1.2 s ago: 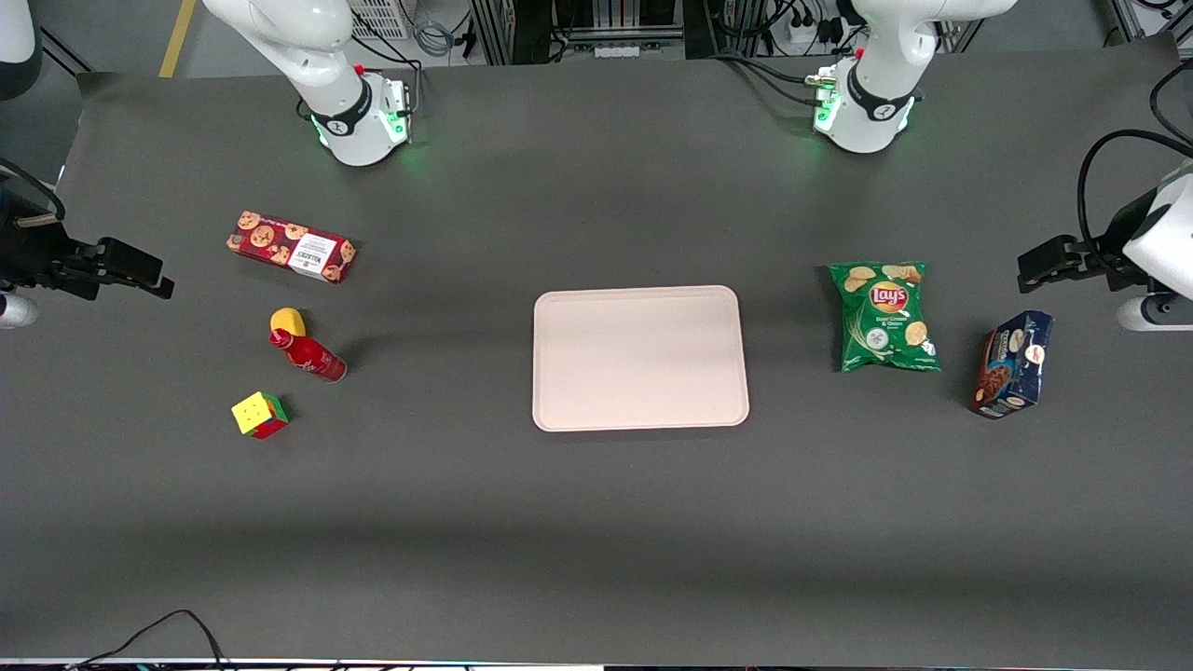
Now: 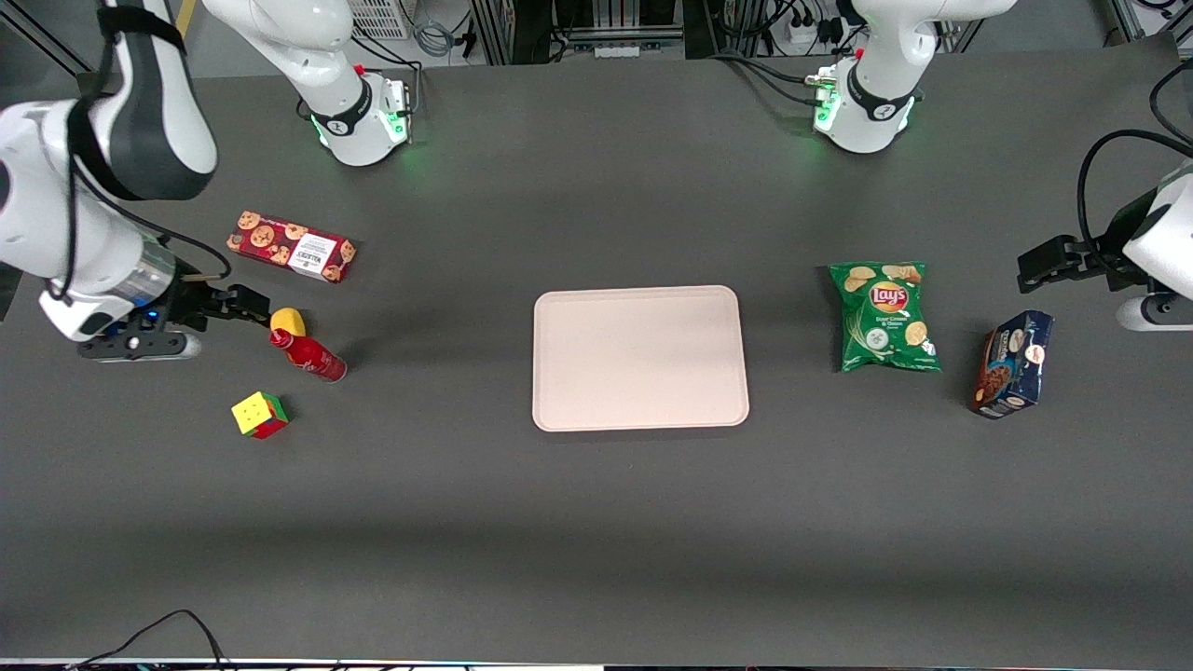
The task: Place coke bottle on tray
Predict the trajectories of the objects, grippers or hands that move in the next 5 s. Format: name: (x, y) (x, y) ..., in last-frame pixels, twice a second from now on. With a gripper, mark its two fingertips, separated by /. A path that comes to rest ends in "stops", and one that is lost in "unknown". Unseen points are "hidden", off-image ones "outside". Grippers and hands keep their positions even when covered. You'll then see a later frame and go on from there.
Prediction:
red coke bottle: (311, 356) (311, 356) (311, 356) (311, 356) (298, 349) (274, 335) (287, 322) (388, 319) (488, 331) (541, 350) (562, 360)
gripper: (206, 326)/(265, 323) (245, 336)/(299, 330) (258, 343)/(310, 337) (269, 345)/(309, 340) (280, 347)/(299, 344) (239, 333)/(262, 330) (234, 298)/(260, 293) (357, 288)/(383, 285) (496, 314)/(520, 312) (551, 343)/(573, 343) (551, 349)/(572, 348)

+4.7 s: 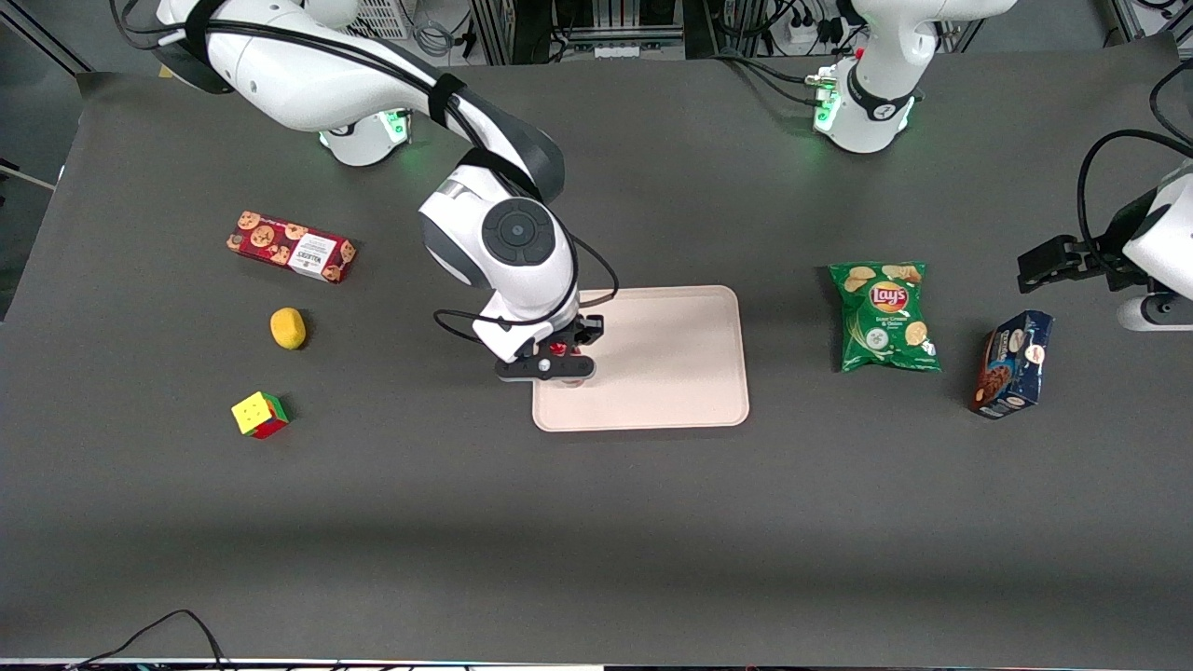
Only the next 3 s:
gripper: (553, 348)/(575, 347) (550, 351)/(570, 351) (547, 354)/(573, 354) (520, 360)/(576, 363) (398, 367)/(459, 371) (271, 331)/(335, 327) (154, 307)/(219, 301)

